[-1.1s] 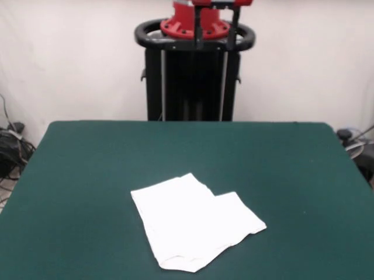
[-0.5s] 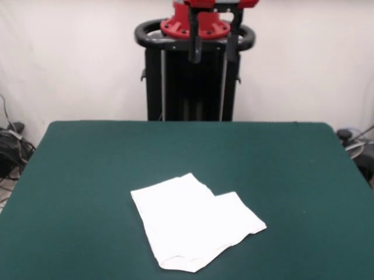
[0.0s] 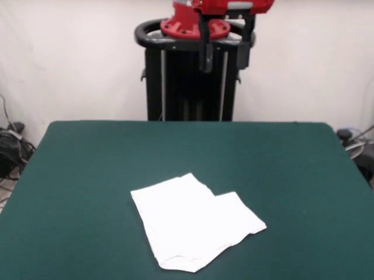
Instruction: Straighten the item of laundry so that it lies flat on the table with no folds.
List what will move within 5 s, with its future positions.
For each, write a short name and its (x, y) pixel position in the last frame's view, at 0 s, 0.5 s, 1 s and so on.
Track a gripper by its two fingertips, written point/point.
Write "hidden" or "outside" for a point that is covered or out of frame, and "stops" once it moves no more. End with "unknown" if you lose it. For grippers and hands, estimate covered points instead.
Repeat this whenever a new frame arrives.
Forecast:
gripper: (240, 65)/(215, 68) (228, 92)/(205, 94) (220, 126)/(198, 130) (221, 158)/(203, 164) (221, 180)/(203, 187) (221, 194)/(204, 200) (221, 194)/(204, 201) (223, 197)/(207, 203) (229, 198)/(214, 206) (232, 194)/(219, 202) (233, 193)/(219, 201)

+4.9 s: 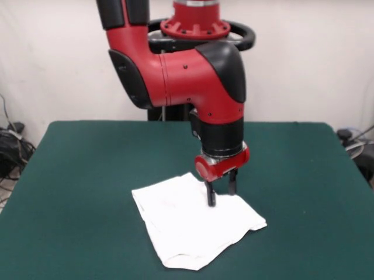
white cloth: (194, 220) (194, 220) (194, 220) (194, 220) (194, 220) (195, 219) (195, 218) (193, 203) (192, 157) (194, 111) (196, 83)
gripper: (233, 193)/(219, 201) (232, 193)/(219, 202) (232, 194)/(218, 203) (232, 194)/(218, 203) (231, 195)/(219, 203) (223, 201)/(223, 201) (222, 201)/(222, 201) (214, 179)/(214, 179) (202, 126)/(202, 126) (193, 70)/(193, 70) (196, 37)/(196, 37)

